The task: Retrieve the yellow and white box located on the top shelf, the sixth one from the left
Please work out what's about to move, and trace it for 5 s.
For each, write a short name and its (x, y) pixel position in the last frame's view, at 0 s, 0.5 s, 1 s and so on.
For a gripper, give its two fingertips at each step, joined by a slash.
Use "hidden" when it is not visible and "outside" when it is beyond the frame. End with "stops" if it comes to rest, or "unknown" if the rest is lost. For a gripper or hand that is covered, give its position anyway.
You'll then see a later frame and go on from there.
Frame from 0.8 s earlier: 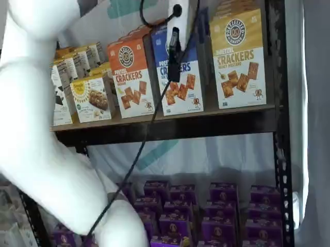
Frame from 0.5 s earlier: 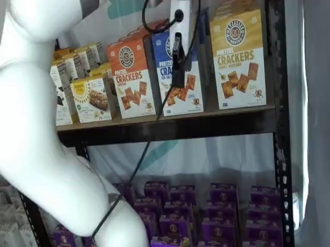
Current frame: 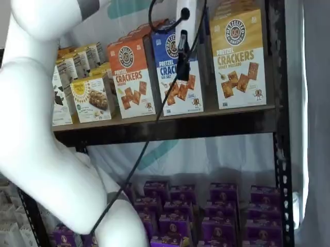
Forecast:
gripper: (183, 77)/(190, 57) (185, 55)/(194, 30) (187, 42)/(196, 13) (196, 36)/(203, 7) (203, 35)/(209, 9) (207, 34)/(212, 8) (211, 33)/(215, 9) (218, 33)/(221, 10) (219, 34)/(221, 13) (219, 37)/(221, 20) (223, 37)/(224, 22)

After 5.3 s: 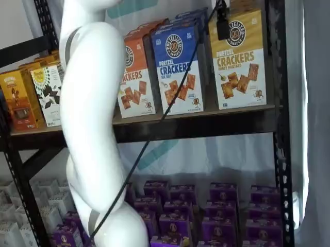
yellow and white pretzel crackers box: (238, 61) (238, 61) (237, 61) (236, 60) (235, 61) (235, 62) (234, 63) (231, 63) (225, 66) (216, 75) (203, 89)
gripper: (224, 37)/(225, 22) (225, 36)/(226, 22) (225, 35)/(226, 23) (224, 34)/(225, 23) (221, 32)/(222, 20) (220, 36)/(221, 25) (219, 38)/(220, 27) (218, 35)/(220, 25) (207, 40)/(209, 28) (198, 50)/(201, 36) (183, 67)/(187, 55)

